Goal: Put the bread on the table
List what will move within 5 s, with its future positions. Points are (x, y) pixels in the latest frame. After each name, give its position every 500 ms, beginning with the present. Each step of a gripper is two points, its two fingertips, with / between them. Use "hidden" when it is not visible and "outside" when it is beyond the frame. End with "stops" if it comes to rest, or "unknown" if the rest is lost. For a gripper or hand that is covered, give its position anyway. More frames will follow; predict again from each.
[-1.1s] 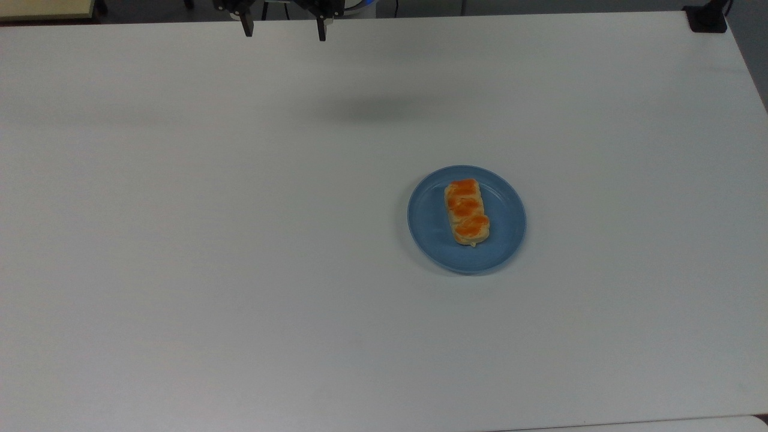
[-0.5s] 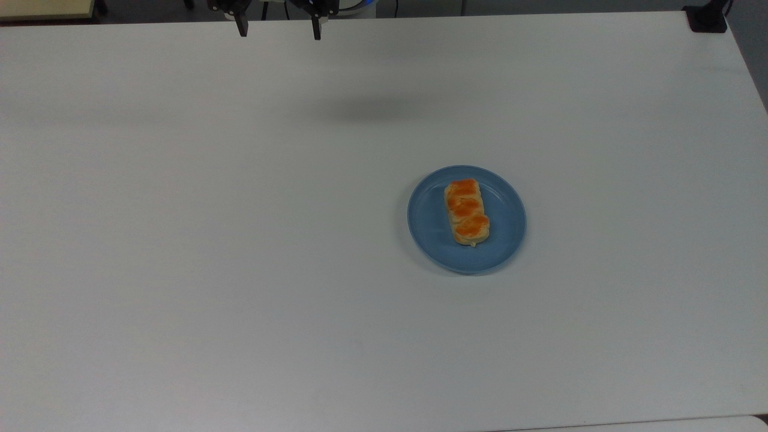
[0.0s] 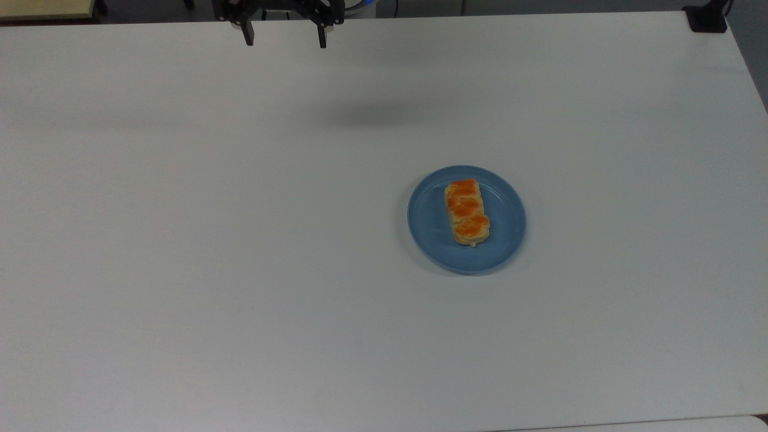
toasted bread roll: (467, 212) (467, 212) (467, 212) (467, 212) (470, 213) (481, 213) (464, 208) (369, 213) (218, 208) (171, 204) (167, 212)
gripper: (254, 42)/(320, 44) (334, 89)/(396, 86) (425, 161)/(482, 163) (441, 204)/(495, 206) (453, 219)/(493, 220) (474, 219)/(493, 219) (463, 219)/(483, 219) (362, 220)/(383, 222) (209, 211)/(231, 212) (157, 204)/(185, 204) (141, 212)/(194, 213)

